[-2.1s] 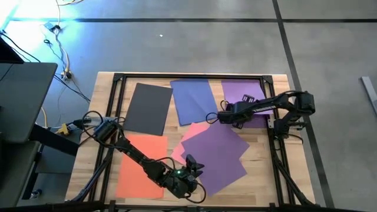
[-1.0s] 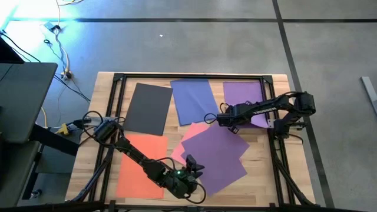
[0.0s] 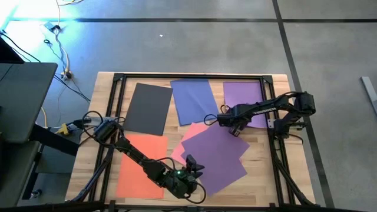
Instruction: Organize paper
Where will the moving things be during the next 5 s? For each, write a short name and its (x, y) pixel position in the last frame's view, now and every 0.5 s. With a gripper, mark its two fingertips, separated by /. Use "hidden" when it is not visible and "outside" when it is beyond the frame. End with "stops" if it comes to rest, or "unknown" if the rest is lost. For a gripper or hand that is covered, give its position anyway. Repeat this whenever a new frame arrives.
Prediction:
purple paper sheet: (216, 145) (216, 145) (216, 145) (217, 146) (217, 147) (212, 145) (209, 144) (211, 144) (211, 144) (211, 144) (206, 147)
purple paper sheet: (214, 164) (214, 164) (214, 164) (214, 164) (214, 164) (211, 163) (208, 162) (208, 159) stops
robot's left gripper: (205, 167)/(203, 172) (205, 167)/(203, 172) (201, 162)/(200, 167) (204, 163)/(202, 169) (202, 168)/(199, 173) (197, 164)/(195, 169) (199, 166)/(196, 172) stops
robot's right gripper: (241, 123)/(244, 120) (243, 129)/(246, 122) (230, 149)/(230, 140) (219, 183)/(216, 173) (212, 184)/(210, 176) (213, 183)/(213, 182) (211, 185)/(210, 183) (206, 178)/(205, 171) (206, 180)/(205, 174) (205, 182)/(204, 176) (205, 175)/(204, 174)

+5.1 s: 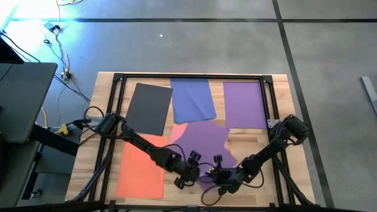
purple paper sheet: (204, 147) (216, 146) (224, 145) (221, 146) (223, 146) (224, 145) (224, 139) (234, 112) (243, 84) (244, 94) (244, 104)
robot's left gripper: (200, 170)/(197, 175) (203, 165)/(201, 170) (204, 161)/(203, 165) (204, 170)/(204, 170) (206, 164)/(206, 164) (209, 167)/(209, 167) (203, 170)/(203, 171) (184, 150)/(184, 151) (182, 148)/(182, 149) (184, 144)/(184, 145) (184, 145)/(184, 146)
robot's right gripper: (205, 174)/(205, 174) (211, 171)/(211, 171) (217, 171)/(217, 171) (224, 170)/(224, 170) (223, 177)/(223, 168) (213, 168)/(214, 160) (220, 165)/(220, 165) (223, 129)/(223, 129) (245, 74)/(245, 74) (239, 99)/(239, 99) (243, 122)/(243, 122)

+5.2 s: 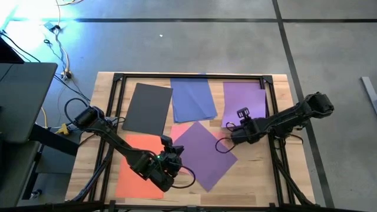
robot's right gripper: (244, 122)/(244, 122) (249, 117)/(249, 117) (250, 120)/(250, 120) (248, 120)/(248, 120) (250, 121)/(250, 121) (248, 120)/(248, 120) (247, 121)/(247, 121) (247, 120)/(247, 120) (250, 122)/(249, 120) stops

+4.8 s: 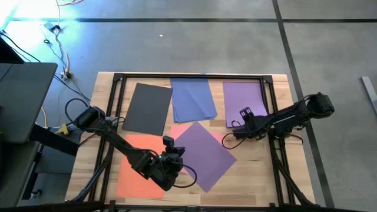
robot's left gripper: (185, 147)/(185, 149) (185, 148)/(186, 149) (185, 148)/(186, 149) (186, 147)/(186, 148) (180, 139)/(180, 140) (180, 139)/(180, 141) (175, 132)/(175, 132) (170, 117)/(170, 117) stops
robot's right gripper: (252, 123)/(248, 117) (251, 123)/(247, 116) (253, 126)/(250, 118) (242, 110)/(242, 106) (240, 107)/(241, 107) (238, 107)/(238, 107) (224, 100)/(224, 100) (218, 106)/(218, 106) (217, 109)/(217, 109) (215, 114)/(215, 114) (214, 113)/(214, 113)

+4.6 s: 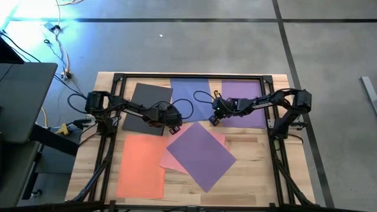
blue paper stack: (192, 99) (192, 99) (192, 99) (192, 100) (191, 100) (191, 100) (192, 101) (194, 105) (197, 107) stops
robot's left gripper: (172, 117)/(172, 117) (171, 117)/(171, 117) (170, 114)/(170, 114) (171, 114)/(171, 114) (171, 115)/(171, 115) (167, 109)/(167, 109) (167, 109)/(167, 109) (163, 109)/(163, 109) (163, 110)/(163, 110) (150, 115)/(150, 115) (155, 118)/(155, 118)
robot's right gripper: (214, 115)/(214, 115) (214, 112)/(214, 112) (214, 108)/(214, 108) (212, 110)/(212, 110) (213, 113)/(213, 113) (207, 108)/(207, 108) (195, 109)/(195, 109) (198, 118)/(198, 118) stops

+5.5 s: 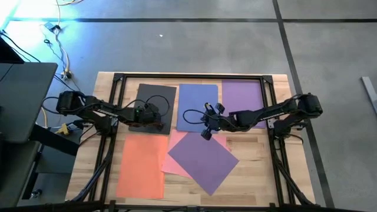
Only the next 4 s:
robot's left gripper: (158, 116)/(158, 116) (159, 121)/(159, 121) (160, 121)/(160, 121) (157, 120)/(157, 120) (156, 120)/(156, 120) (155, 120)/(155, 120) stops

